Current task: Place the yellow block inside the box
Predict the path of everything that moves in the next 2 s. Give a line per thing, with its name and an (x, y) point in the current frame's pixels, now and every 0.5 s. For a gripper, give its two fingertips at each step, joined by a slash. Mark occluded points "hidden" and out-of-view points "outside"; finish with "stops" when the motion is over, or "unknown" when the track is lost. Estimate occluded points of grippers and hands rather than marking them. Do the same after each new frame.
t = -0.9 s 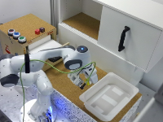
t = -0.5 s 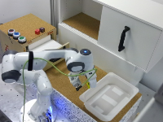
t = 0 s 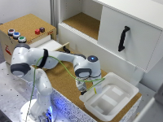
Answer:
yellow block: (97, 90) hidden hidden hidden (110, 95)
gripper: (98, 89)/(97, 86) (102, 93)/(102, 89) (108, 93)/(107, 90) (111, 94)/(110, 88) (115, 89)/(111, 81)

